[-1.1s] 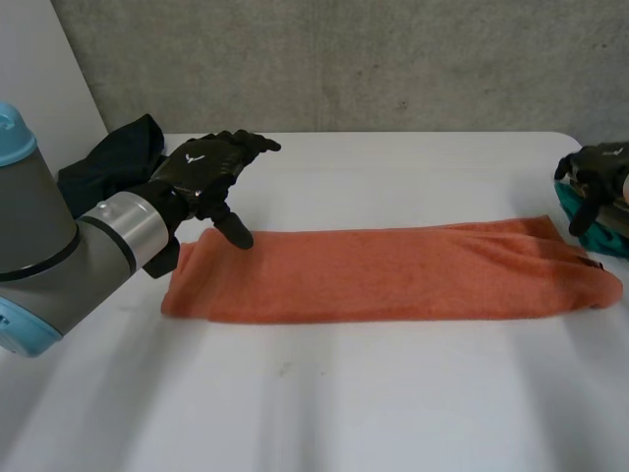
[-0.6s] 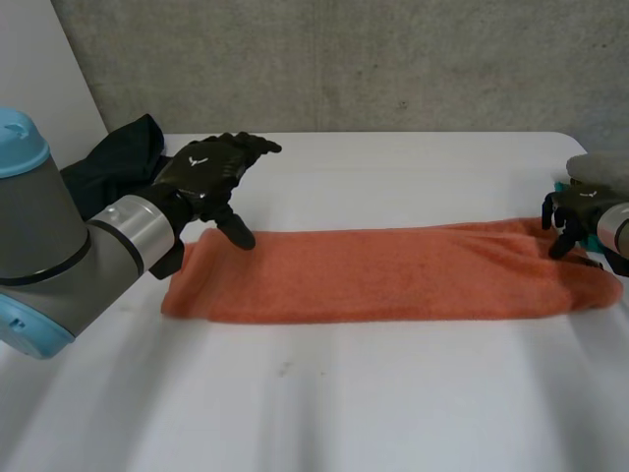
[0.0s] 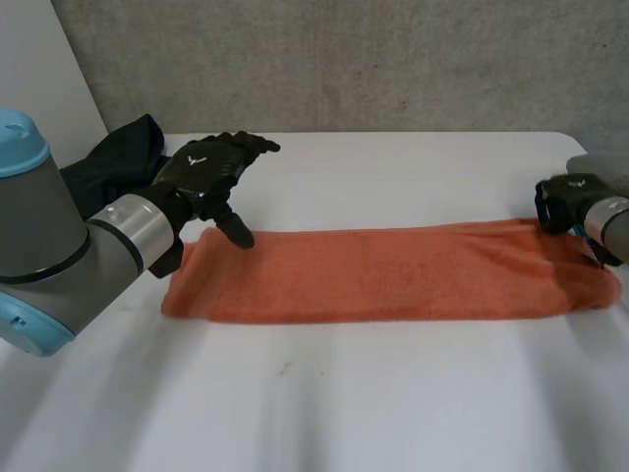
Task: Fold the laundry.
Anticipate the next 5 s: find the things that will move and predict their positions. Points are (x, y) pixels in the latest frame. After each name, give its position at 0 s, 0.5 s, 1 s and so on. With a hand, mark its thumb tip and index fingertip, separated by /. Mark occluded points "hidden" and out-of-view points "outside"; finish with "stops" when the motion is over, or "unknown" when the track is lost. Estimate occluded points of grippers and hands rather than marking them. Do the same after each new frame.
orange towel: (391, 272) (387, 269) (385, 270) (414, 277) (412, 283) (360, 283) (362, 284) (372, 280) (323, 281) (321, 284) (312, 285)
left robot hand: (249, 244)/(278, 148) (265, 242)/(297, 145) (298, 239)/(336, 139) (297, 238)/(334, 136) (258, 219)/(285, 113) (223, 218)/(238, 118) (254, 214)/(266, 113) (264, 244)/(276, 154) (246, 248)/(263, 156) (318, 250)/(341, 159) (285, 304)/(289, 226)
right robot hand: (551, 231)/(544, 225) (553, 243)/(540, 219) (595, 324)/(569, 262) outside (493, 238)/(473, 210) (312, 300)/(292, 273) (431, 295)/(397, 222) (495, 293)/(483, 260) (336, 293)/(307, 242) (400, 276)/(391, 194) (350, 309)/(332, 231)

